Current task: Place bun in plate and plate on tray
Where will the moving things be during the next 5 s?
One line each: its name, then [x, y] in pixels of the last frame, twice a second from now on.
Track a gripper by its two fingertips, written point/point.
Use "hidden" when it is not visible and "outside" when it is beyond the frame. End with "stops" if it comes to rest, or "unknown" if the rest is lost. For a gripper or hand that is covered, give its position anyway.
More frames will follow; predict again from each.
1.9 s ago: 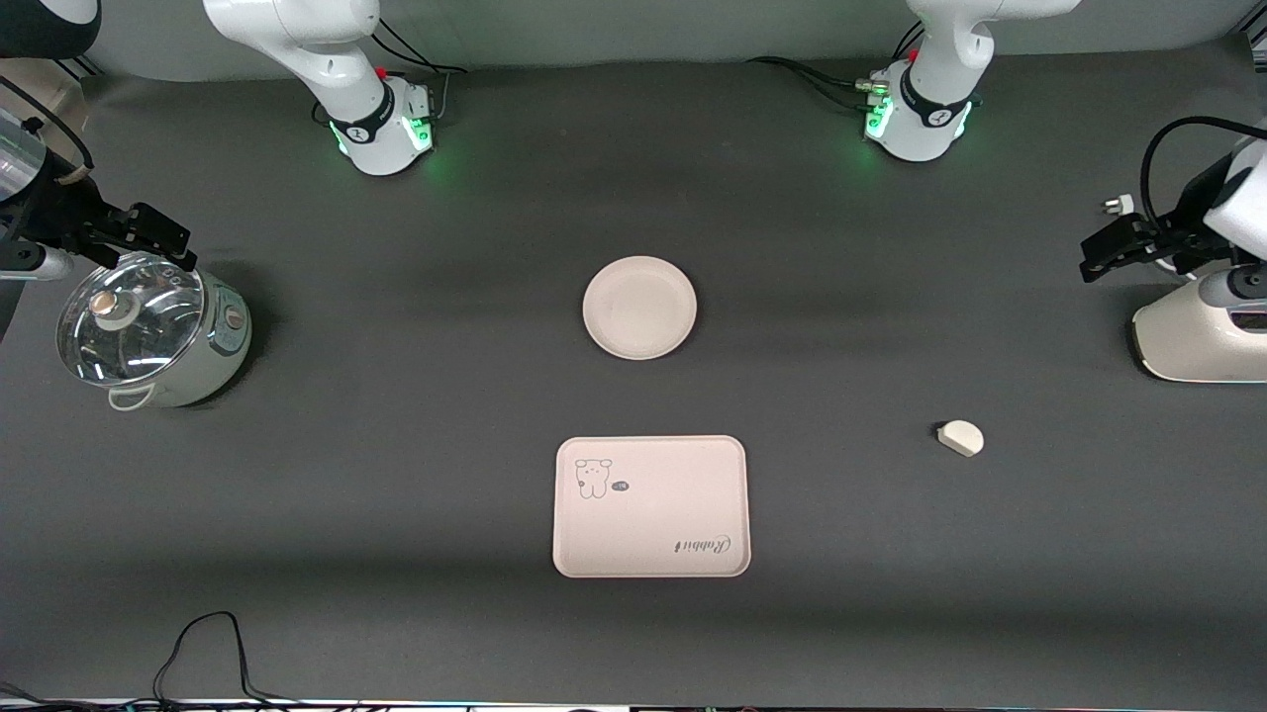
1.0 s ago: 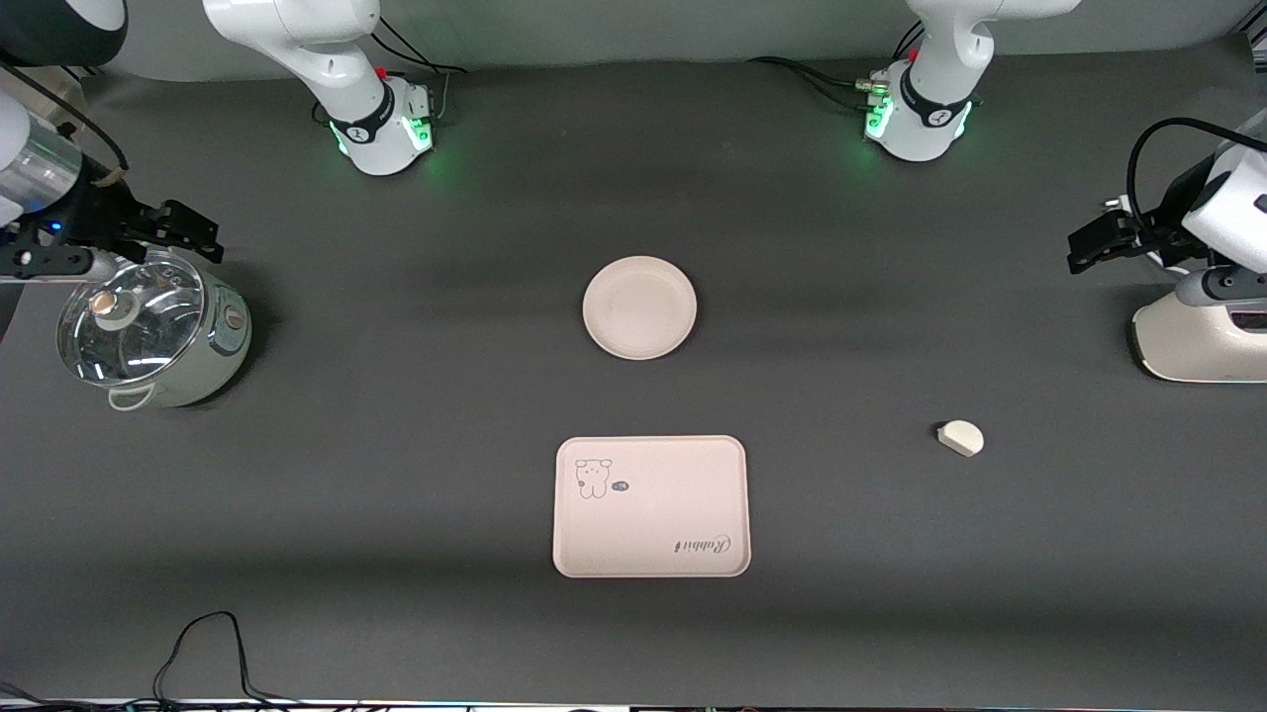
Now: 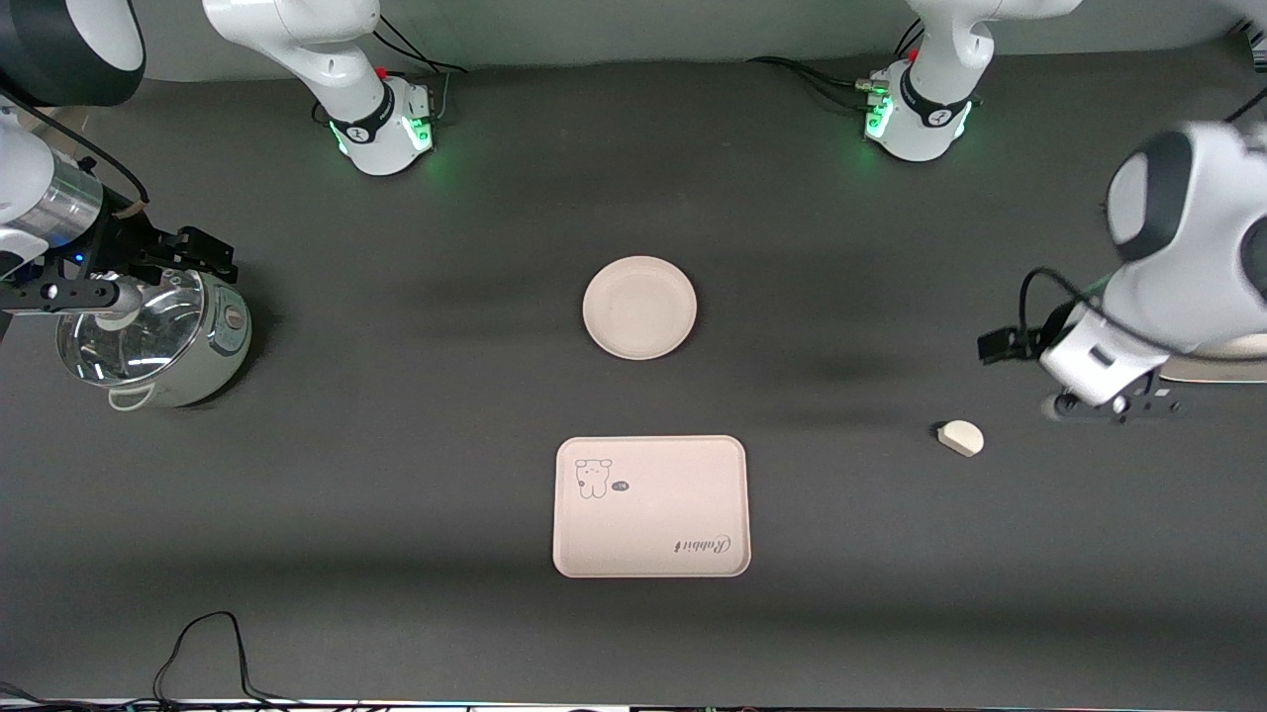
small white bun: [960, 437] [960, 437] [960, 437] [960, 437] [966, 438] [1024, 391] [1067, 304] [1030, 243] [768, 273] hidden hidden
robot's left gripper: [991, 353]/[1063, 353] [964, 424]/[1022, 419] [947, 433]/[1001, 428] [942, 435]/[993, 430] [956, 435]/[973, 433] [1000, 399]/[1008, 398] [1096, 254]/[1106, 253] [1018, 232]/[1028, 231] [780, 277]/[788, 274] [653, 303]/[659, 300] [638, 303]/[644, 300]
robot's right gripper: [163, 278]/[233, 276] [185, 297]/[252, 294] [232, 330]/[297, 324] [271, 336]/[336, 327] [291, 335]/[355, 325] [294, 342]/[358, 334] [284, 348]/[351, 339] [280, 353]/[346, 345] [347, 361]/[407, 352] [360, 358]/[421, 351] [395, 361]/[456, 349]

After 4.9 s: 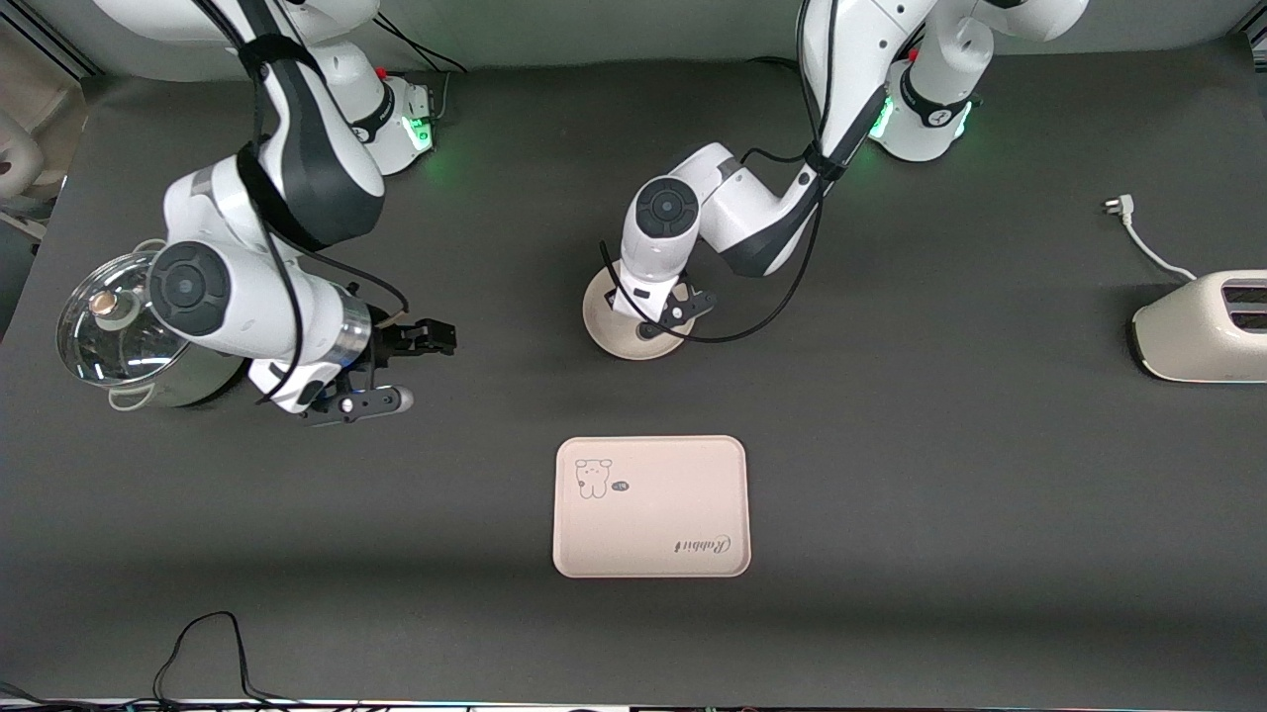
small white bun: hidden hidden hidden hidden [663, 311] [663, 311] [661, 311] [664, 320] [677, 337] [688, 364] [685, 452]
round cream plate: [639, 307] [639, 307] [639, 307] [639, 307] [639, 307] [639, 307] [638, 307] [642, 315] [656, 329] [666, 352] [658, 433]
robot's left gripper: [636, 301]/[643, 298] [635, 304]/[646, 298] [619, 311]/[660, 289] [620, 315]/[664, 291] [713, 355]/[762, 326] [897, 375]/[957, 349] [995, 350]/[1062, 330] [1026, 341]/[1097, 324] [1064, 337]/[1143, 322] [1063, 329]/[1141, 314] [1050, 329]/[1130, 316]
robot's right gripper: [388, 359]/[449, 348] [413, 372]/[472, 360] [442, 372]/[498, 360] [449, 376]/[505, 364] [498, 363]/[550, 353] [545, 343]/[594, 334] [555, 331]/[598, 324] [579, 330]/[586, 328] [588, 330]/[592, 330] [604, 353]/[607, 353] [584, 431]/[587, 431]

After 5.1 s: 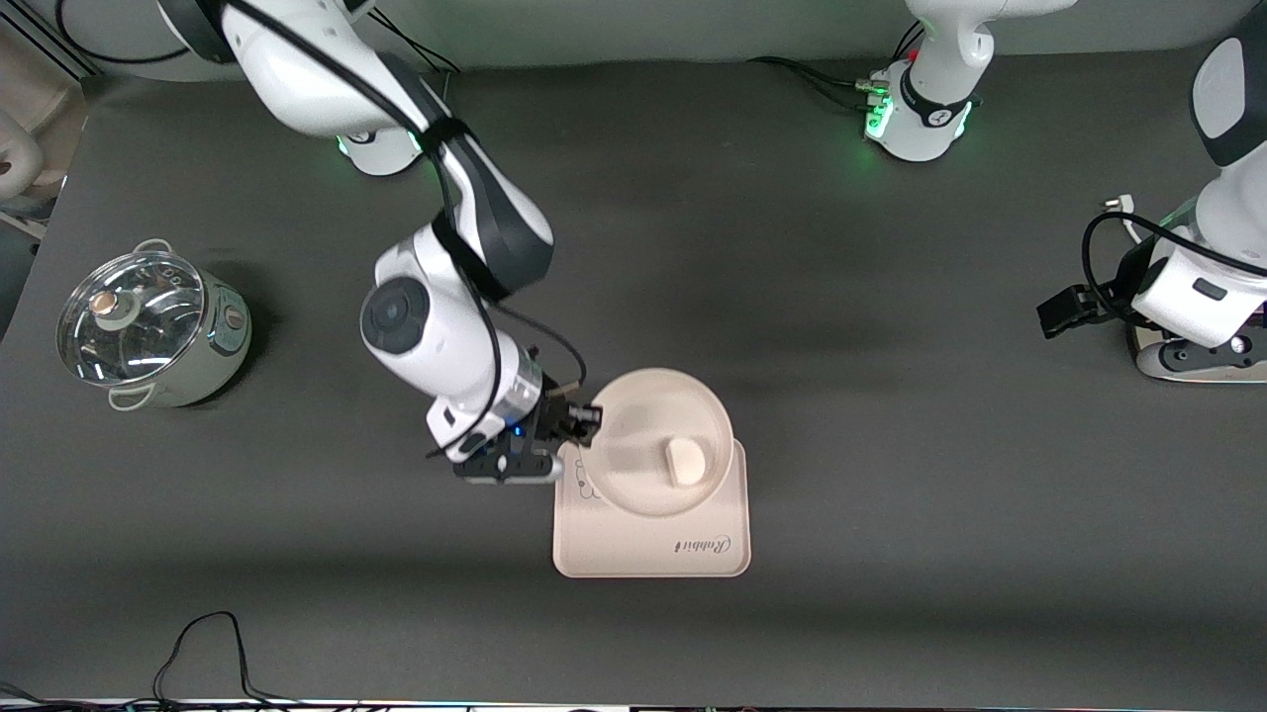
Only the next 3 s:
small white bun: [685, 461] [682, 521] [681, 536] stops
round cream plate: [657, 441] [657, 505] stops
robot's left gripper: [1050, 330]/[1130, 317] [1059, 345]/[1141, 332] [1060, 346]/[1141, 333] [1054, 350]/[1135, 337] [1046, 349]/[1127, 337] [1007, 347]/[1087, 336] [990, 338]/[1068, 327]
robot's right gripper: [584, 441]/[587, 441] [592, 510]/[595, 511] [596, 515]/[603, 516] [572, 509]/[620, 511] [396, 460]/[461, 457] [184, 332]/[255, 333] [175, 305]/[245, 308]

